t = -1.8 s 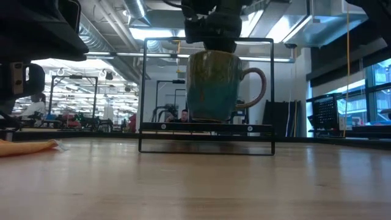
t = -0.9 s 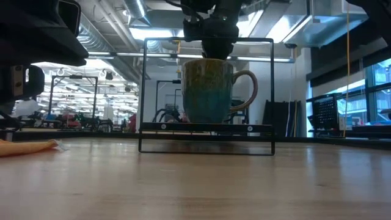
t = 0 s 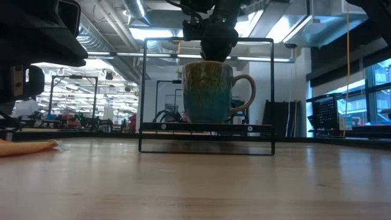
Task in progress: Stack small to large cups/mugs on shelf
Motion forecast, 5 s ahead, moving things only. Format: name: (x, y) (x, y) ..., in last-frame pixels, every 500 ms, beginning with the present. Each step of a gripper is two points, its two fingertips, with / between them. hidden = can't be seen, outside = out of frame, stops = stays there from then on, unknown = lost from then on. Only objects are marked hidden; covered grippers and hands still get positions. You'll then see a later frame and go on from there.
robot's left gripper: (83, 61)/(83, 58) (81, 66)/(82, 62) (76, 66)/(77, 62) (78, 65)/(79, 61) outside outside outside outside outside outside (93, 15)/(91, 13)
robot's right gripper: (205, 83)/(205, 84) (206, 84)/(206, 85) (207, 75)/(207, 76) (228, 30)/(228, 34) outside outside outside outside outside outside/(275, 6) (293, 24)/(287, 31)

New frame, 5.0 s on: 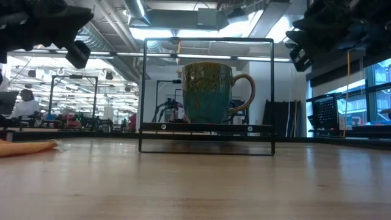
robot's left gripper: (93, 15)/(91, 13) (94, 27)/(93, 25) (96, 36)/(95, 34) (104, 48)/(104, 46) (101, 45)/(100, 43) (100, 44)/(99, 42) (100, 47)/(100, 45) (94, 65)/(93, 63) stops
robot's right gripper: (293, 24)/(287, 31) (304, 41)/(297, 47) (297, 49)/(293, 55) (293, 39)/(289, 45) (306, 30)/(301, 37) (310, 25)/(304, 31) (322, 24)/(316, 31) (325, 33)/(318, 39) stops

